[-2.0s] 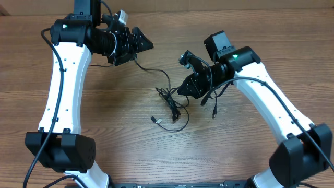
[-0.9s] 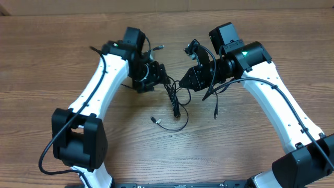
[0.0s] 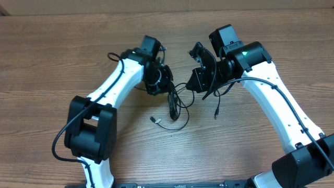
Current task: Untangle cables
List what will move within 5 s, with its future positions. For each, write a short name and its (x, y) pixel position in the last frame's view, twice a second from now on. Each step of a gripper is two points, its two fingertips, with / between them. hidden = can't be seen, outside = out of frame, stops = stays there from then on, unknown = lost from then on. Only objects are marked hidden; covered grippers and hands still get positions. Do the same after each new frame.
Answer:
short black cable: (170, 86) (145, 68) (155, 69) (164, 70) (173, 70) (175, 68) (178, 67) (178, 68) (169, 83) (160, 98) (160, 104)
long black cable with silver plugs: (178, 99) (149, 79) (157, 78) (166, 77) (173, 75) (180, 74) (186, 72) (189, 73) (181, 85) (173, 97) (171, 103)
thin black cable with white tag: (176, 111) (154, 91) (160, 88) (166, 84) (173, 81) (183, 84) (193, 86) (199, 89) (188, 97) (177, 105) (172, 109)
robot's left gripper: (172, 87)/(172, 87) (139, 59)/(139, 59) (148, 52)/(148, 52) (162, 44)/(162, 44) (172, 47)/(172, 47) (164, 16)/(164, 16) (151, 14)/(151, 14) (139, 51)/(140, 51) (130, 81)/(134, 80) (144, 76)/(155, 74) (168, 94)/(179, 98)
robot's right gripper: (190, 88)/(190, 88) (223, 91)/(223, 91) (198, 85)/(210, 85) (185, 66)/(193, 68) (180, 68)/(187, 74) (186, 82)/(187, 83) (216, 93)/(216, 93) (238, 90)/(238, 90) (216, 90)/(216, 90) (209, 88)/(211, 89) (213, 84)/(220, 86)

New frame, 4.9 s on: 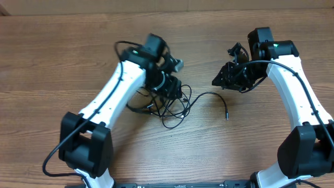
short black cable: (159, 103) (162, 105) (170, 70) (171, 72) (172, 67) (169, 46) (160, 56) (141, 60) (123, 68) (133, 73) (136, 75)
long black cable with silver plugs: (171, 102) (172, 104) (177, 72) (179, 74) (180, 71) (176, 51) (164, 59) (133, 69) (125, 76) (133, 78) (137, 83)
thin black cable with white tag: (172, 109) (172, 111) (162, 78) (160, 78) (161, 75) (173, 62) (194, 69) (188, 77) (183, 88) (175, 94) (175, 94)
robot's left gripper: (169, 92)/(180, 96) (170, 105)/(170, 105) (180, 55)/(180, 55) (180, 51)/(180, 52) (187, 48)/(187, 48) (136, 17)/(136, 17) (101, 19)/(102, 19) (89, 28)/(89, 28) (85, 26)/(85, 26) (112, 29)/(113, 28) (120, 29)/(121, 28)
robot's right gripper: (213, 84)/(220, 86) (213, 85)/(221, 87) (207, 76)/(215, 77) (197, 59)/(208, 56) (199, 58)/(210, 62) (218, 66)/(223, 69) (234, 78)/(234, 78) (234, 79)/(235, 79) (242, 80)/(245, 82) (193, 77)/(204, 75) (157, 81)/(164, 72)

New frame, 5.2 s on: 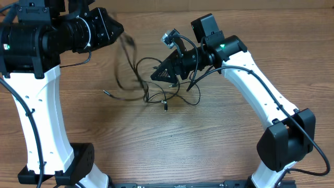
short black cable: (137, 76) (146, 84) (147, 84) (148, 86) (155, 92) (159, 90) (161, 85) (166, 60) (164, 53) (157, 44) (132, 45)
long black cable with silver plugs: (138, 85) (148, 91) (150, 91) (151, 91) (156, 95) (160, 91) (164, 85) (166, 73) (161, 77) (160, 72) (154, 71)
thin black cable with white tag: (175, 94) (164, 105) (164, 105) (164, 105) (167, 107) (168, 106) (169, 105) (172, 91) (177, 99) (176, 97) (169, 95)
robot's left gripper: (121, 29)/(123, 28) (115, 40)/(122, 38) (133, 71)/(143, 69) (140, 80)/(145, 79) (157, 77)/(164, 76) (164, 79)/(174, 79) (170, 69)/(170, 69) (161, 4)/(161, 4) outside outside outside
robot's right gripper: (153, 78)/(159, 69) (165, 83)/(175, 79) (208, 70)/(222, 74) (209, 72)/(225, 75) (209, 72)/(225, 75) (209, 72)/(225, 75) (205, 70)/(220, 73) (199, 62)/(211, 61) (174, 77)/(186, 70) (159, 63)/(172, 60) (169, 68)/(182, 70)

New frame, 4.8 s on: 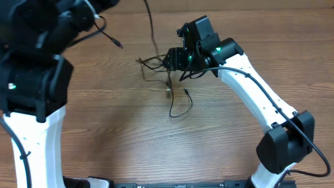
short black cable: (147, 39) (110, 55) (90, 55) (40, 73) (25, 90) (32, 104) (37, 109) stops
long black cable with silver plugs: (158, 67) (149, 78) stops
thin black cable with white tag: (175, 94) (159, 96) stops
robot's left gripper: outside outside outside outside outside outside outside/(4, 69) (60, 55)/(83, 34) (119, 74)/(141, 67) (136, 86)/(151, 82) (134, 83)/(148, 78)
robot's right gripper: (165, 63)/(178, 64) (170, 73)/(183, 75) (188, 69)/(203, 70) (191, 69)/(206, 70) (192, 73)/(208, 74) (193, 75)/(208, 77) (193, 76)/(209, 77) (191, 71)/(208, 73) stops

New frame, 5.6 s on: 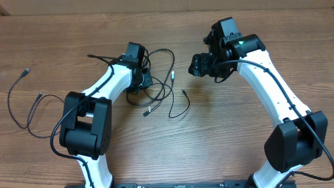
long black cable with silver plugs: (151, 78) (166, 50) (173, 32) (168, 32) (159, 37) (157, 46) (157, 43) (153, 33) (107, 37) (74, 80) (120, 77)
thin black cable with white tag: (161, 96) (169, 85) (173, 79) (172, 80) (170, 86) (167, 94) (168, 93) (174, 92) (177, 88) (149, 96) (153, 96)
robot's left gripper: (144, 85)/(144, 85) (157, 35)/(157, 35) (158, 16)/(158, 16) (154, 6)/(155, 6) outside (133, 1)/(134, 1) (136, 6)/(136, 6) outside outside (28, 14)/(28, 14) (118, 17)/(118, 17)
robot's right gripper: (191, 72)/(209, 73) (190, 70)/(208, 72) (192, 67)/(209, 69) (184, 58)/(197, 56) (188, 52)/(204, 53) (165, 75)/(178, 69) (156, 66)/(168, 59) (184, 68)/(184, 68) (258, 73)/(258, 73) (251, 70)/(251, 70) (204, 67)/(212, 70)

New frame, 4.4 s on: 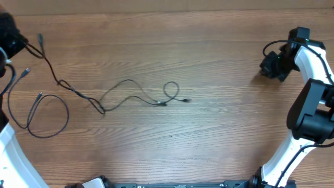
long black cable with silver plugs: (65, 81) (111, 78) (142, 79) (145, 80) (145, 77) stops
robot's left gripper: (12, 17)/(12, 17) (105, 15)/(106, 15) (157, 24)/(158, 23) (137, 58)/(163, 54) (145, 75)/(174, 72) (135, 111)/(158, 97) (134, 123)/(150, 106) (133, 117)/(144, 102) (138, 111)/(138, 110) (147, 82)/(147, 82) (135, 111)/(142, 98)
robot's right gripper: (259, 72)/(259, 72) (211, 68)/(216, 71) (203, 72)/(213, 77) (209, 75)/(223, 80) (211, 78)/(226, 83) (211, 78)/(227, 83) (207, 80)/(223, 84) (204, 79)/(221, 84) (204, 79)/(222, 84) (204, 78)/(222, 83) (203, 76)/(221, 80)

